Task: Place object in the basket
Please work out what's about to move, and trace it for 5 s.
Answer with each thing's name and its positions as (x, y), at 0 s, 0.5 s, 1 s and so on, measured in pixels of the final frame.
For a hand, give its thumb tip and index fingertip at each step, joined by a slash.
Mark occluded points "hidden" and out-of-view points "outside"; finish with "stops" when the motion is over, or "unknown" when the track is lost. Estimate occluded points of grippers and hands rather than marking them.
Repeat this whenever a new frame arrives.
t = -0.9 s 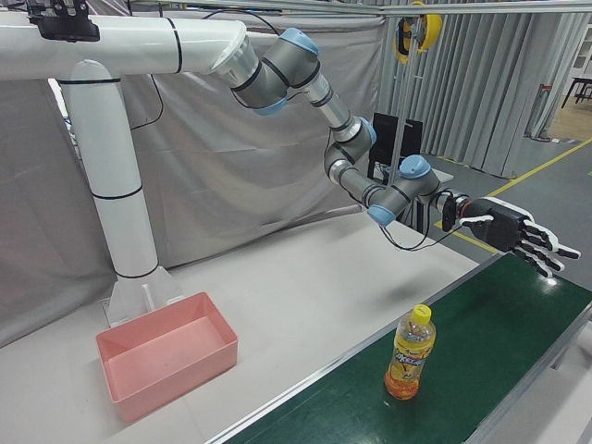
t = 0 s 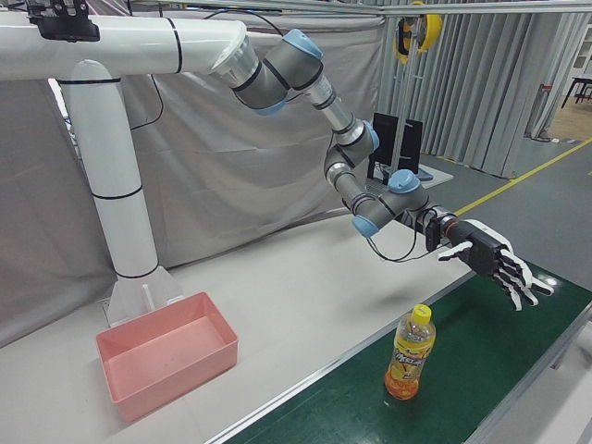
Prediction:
iced tea bottle with yellow cap: (410, 354) (410, 354) (410, 354) (410, 354) (410, 354) (395, 341) (377, 325) (359, 310) (275, 290) (210, 294) (181, 299)
five-fingered robot hand: (439, 258)/(552, 291) (421, 276)/(536, 316) (402, 293)/(519, 340) (387, 306)/(504, 360) (374, 317)/(490, 378) (362, 317)/(449, 363) (350, 315)/(404, 342) (339, 313)/(358, 322) (251, 292)/(264, 305) (190, 290)/(195, 308) (162, 292)/(164, 313)

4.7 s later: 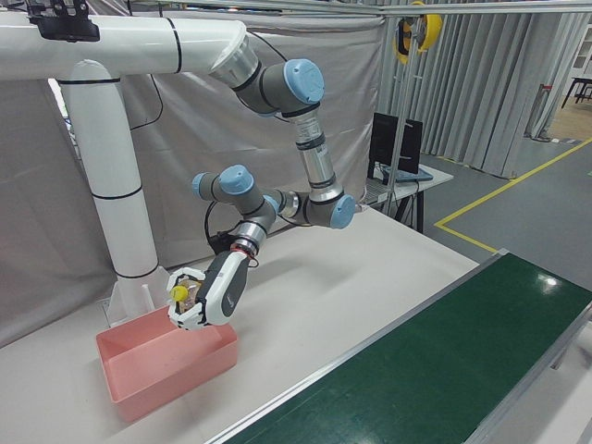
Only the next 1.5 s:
iced tea bottle with yellow cap: (189, 296) (177, 301) (166, 305) (156, 309)
five-fingered robot hand: (169, 290)/(172, 310) (159, 294)/(160, 314) (148, 298)/(148, 319) (139, 302)/(138, 323)

